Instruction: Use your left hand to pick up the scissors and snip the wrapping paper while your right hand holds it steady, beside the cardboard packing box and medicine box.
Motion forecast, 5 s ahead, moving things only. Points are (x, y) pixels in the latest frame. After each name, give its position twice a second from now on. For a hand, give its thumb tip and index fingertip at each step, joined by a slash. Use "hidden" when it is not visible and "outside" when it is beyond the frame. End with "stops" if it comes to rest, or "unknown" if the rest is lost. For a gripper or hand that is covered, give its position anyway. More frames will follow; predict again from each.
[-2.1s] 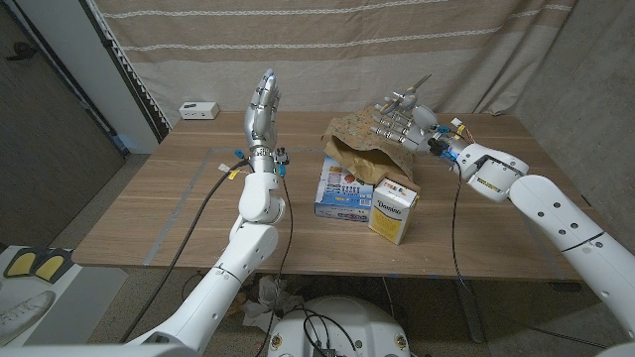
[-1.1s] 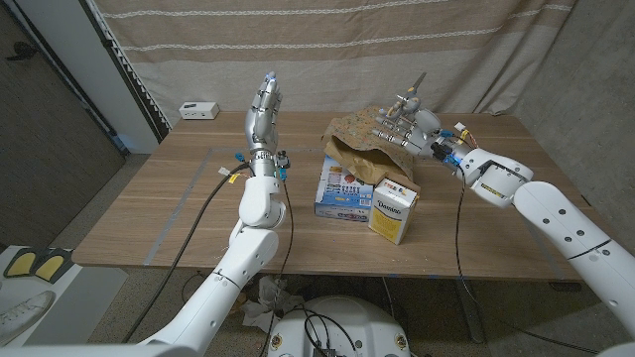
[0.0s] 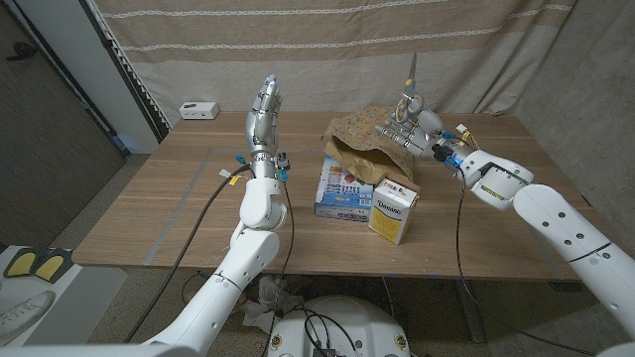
gray and yellow scissors: (409, 96) (410, 95) (412, 95) (414, 94) (416, 94) (419, 95) (421, 98) (424, 101) stops
left hand: (274, 81)/(273, 75) (272, 83)/(271, 77) (270, 85)/(269, 79) (268, 86)/(266, 80) (266, 84)/(262, 78) (265, 78)/(260, 72) (265, 78)/(261, 73) stops
right hand: (403, 94)/(391, 115) (406, 91)/(393, 115) (409, 87)/(395, 114) (411, 85)/(397, 115) (415, 84)/(400, 118) (419, 84)/(404, 120) (422, 87)/(407, 125) (426, 91)/(410, 130) (429, 92)/(412, 132) stops

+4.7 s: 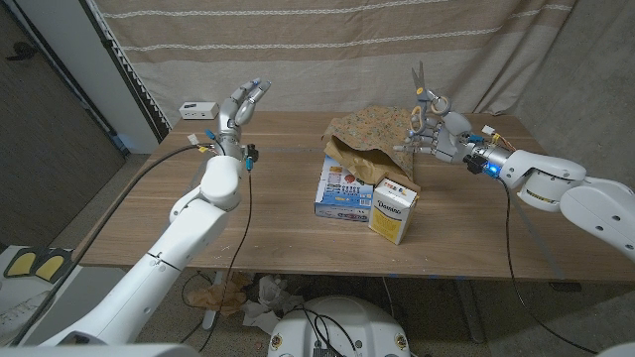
left hand: (269, 82)/(259, 79) (272, 85)/(260, 77) (277, 88)/(262, 76) (285, 96)/(270, 83) (295, 106)/(280, 93) (302, 114)/(289, 98) (303, 118)/(291, 95) (304, 123)/(294, 94) (308, 128)/(300, 95) (314, 132)/(306, 95) (322, 137)/(316, 97)

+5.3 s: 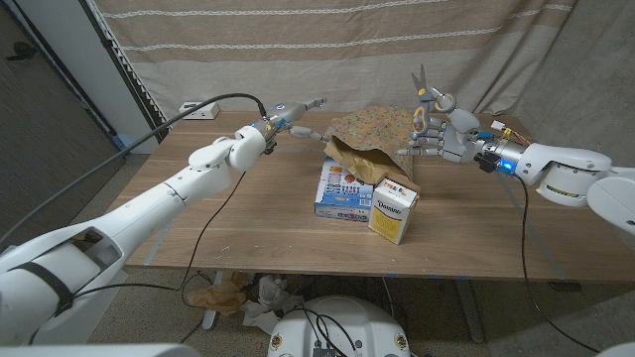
left hand: (327, 140)/(326, 100) (329, 143)/(336, 107) (330, 143)/(339, 110) (330, 144)/(341, 112) (330, 143)/(342, 114) (330, 143)/(343, 117) (331, 143)/(345, 119) (332, 144)/(348, 120) (333, 144)/(347, 124) (333, 143)/(343, 131) (335, 140)/(342, 131)

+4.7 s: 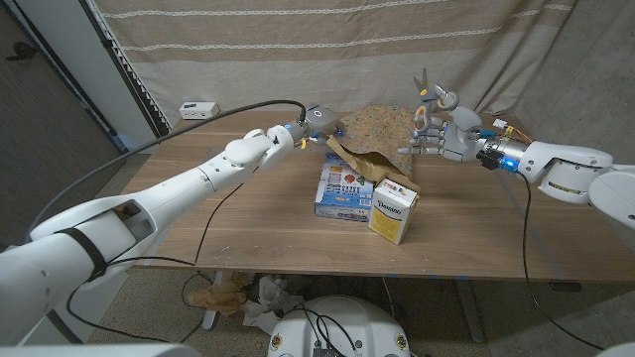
gray and yellow scissors: (430, 103) (431, 104) (432, 105) (428, 110) (425, 111) (422, 111) (418, 114) stops
brown patterned wrapping paper: (374, 143) (377, 135) (374, 127) (371, 121) stops
left hand: (333, 142)/(341, 132) (337, 138)/(343, 130) (334, 134)/(340, 126) (330, 129)/(334, 121) (333, 130)/(337, 122) (334, 131)/(338, 123) (334, 131)/(337, 123) stops
right hand: (436, 85)/(414, 134) (438, 86)/(415, 134) (439, 87)/(415, 135) (435, 93)/(412, 141) (432, 94)/(410, 142) (429, 94)/(407, 143) (425, 91)/(402, 144) stops

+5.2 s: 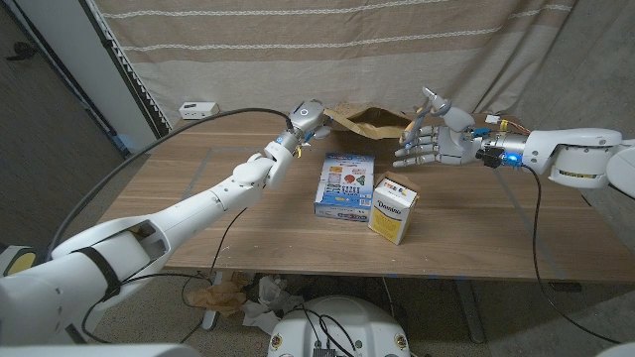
gray and yellow scissors: (419, 118) (419, 117) (422, 116) (425, 116) (425, 117) (423, 119) (419, 125) (415, 129) (410, 130) (407, 128) (405, 126)
right hand: (423, 88)/(399, 145) (423, 87)/(395, 146) (426, 88)/(396, 146) (430, 89)/(399, 146) (430, 89)/(399, 147) (427, 92)/(398, 151) (422, 97)/(396, 157) (415, 101)/(392, 162) (410, 102)/(389, 164) (406, 100)/(387, 161) (404, 98)/(385, 158)

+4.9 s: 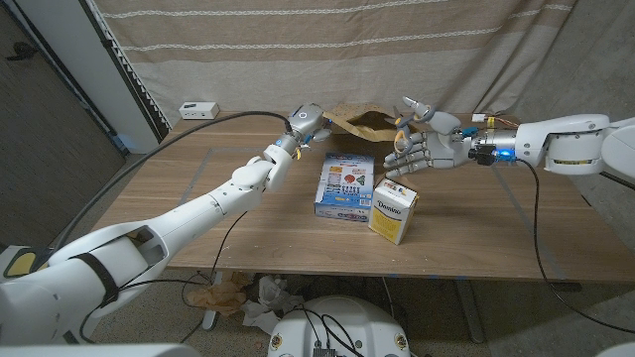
right hand: (404, 98)/(385, 159) (404, 97)/(386, 156) (404, 97)/(386, 155) (403, 97)/(386, 154) (402, 96)/(385, 153) (400, 96)/(384, 152) (399, 99)/(384, 150) (394, 109)/(385, 149) (395, 109)/(387, 147) stops

